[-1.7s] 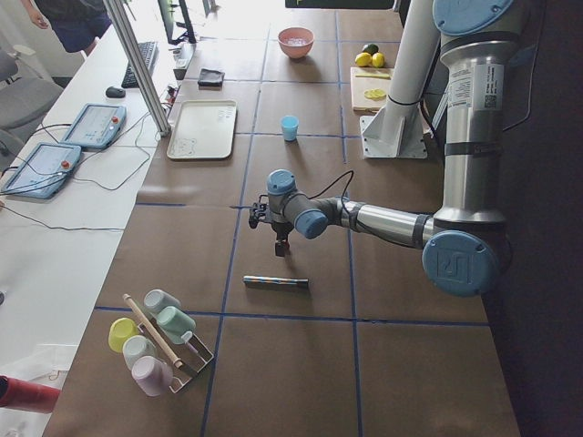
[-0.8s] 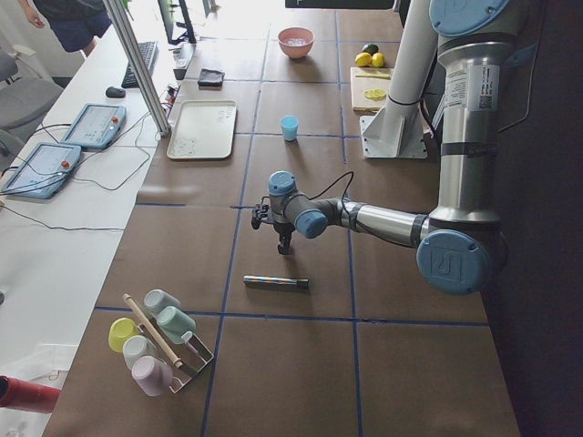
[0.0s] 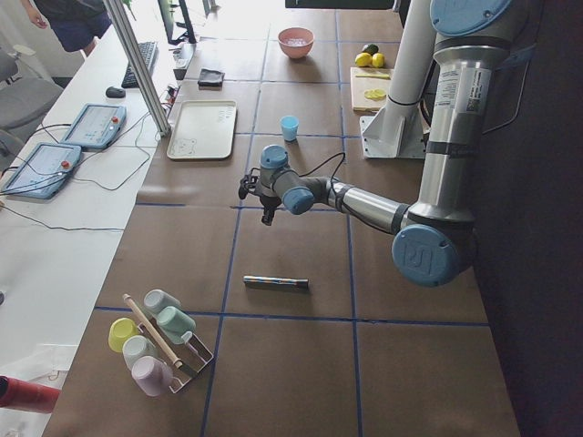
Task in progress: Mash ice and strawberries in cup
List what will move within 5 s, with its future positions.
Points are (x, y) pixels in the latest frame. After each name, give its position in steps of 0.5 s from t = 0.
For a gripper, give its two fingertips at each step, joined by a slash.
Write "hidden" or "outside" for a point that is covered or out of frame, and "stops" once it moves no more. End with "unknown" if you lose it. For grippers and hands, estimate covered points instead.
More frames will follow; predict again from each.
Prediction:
robot's left gripper: (269, 224)/(271, 217) (256, 178)/(258, 172) (273, 142)/(274, 137) (290, 119)/(290, 113) (294, 115)/(294, 110) (289, 118)/(290, 107) (285, 125)/(288, 111) (271, 156)/(280, 139) (252, 217)/(264, 197) (259, 264)/(269, 237) (263, 282)/(269, 253)

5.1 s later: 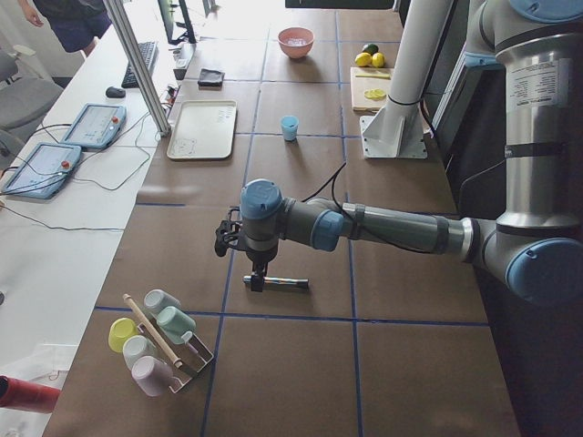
steel muddler with black tip: (276, 281) (276, 281) (276, 281) (276, 280) (268, 267) (247, 234) (227, 202) (218, 137) (236, 109) (260, 94) (270, 95)
robot's left gripper: (259, 289)/(265, 259) (254, 293)/(258, 267) (255, 290)/(259, 266) (258, 287)/(261, 270) (260, 284)/(261, 276) (241, 255)/(244, 248) (211, 197)/(217, 192) (203, 130)/(209, 125) (226, 91)/(232, 87) (251, 73)/(258, 71) (265, 72)/(271, 70)

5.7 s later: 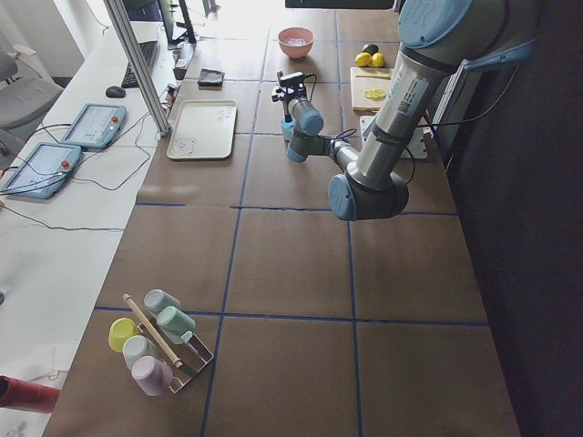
steel muddler with black tip: (284, 96) (285, 103) (279, 97) (270, 91) (264, 107) (261, 154) (258, 200) (259, 239) (267, 263) (276, 287) (278, 292)
robot's left gripper: (277, 84)/(284, 82) (279, 91)/(285, 89) (274, 86)/(280, 84) (262, 72)/(269, 71) (250, 85)/(257, 83) (236, 133)/(242, 130) (231, 186)/(236, 181) (244, 247)/(247, 240) (258, 276)/(260, 269) (258, 294)/(260, 286) (262, 296)/(263, 288)

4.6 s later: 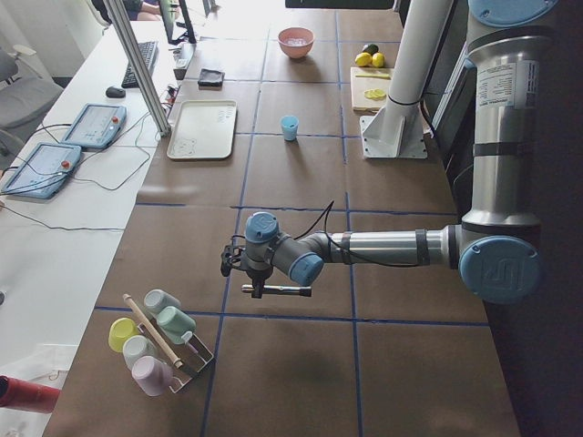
robot's left gripper: (259, 295)/(260, 287) (262, 296)/(264, 288) (260, 300)/(264, 278) (253, 305)/(261, 280) (249, 314)/(259, 285) (270, 323)/(274, 289) (269, 327)/(273, 292) stops

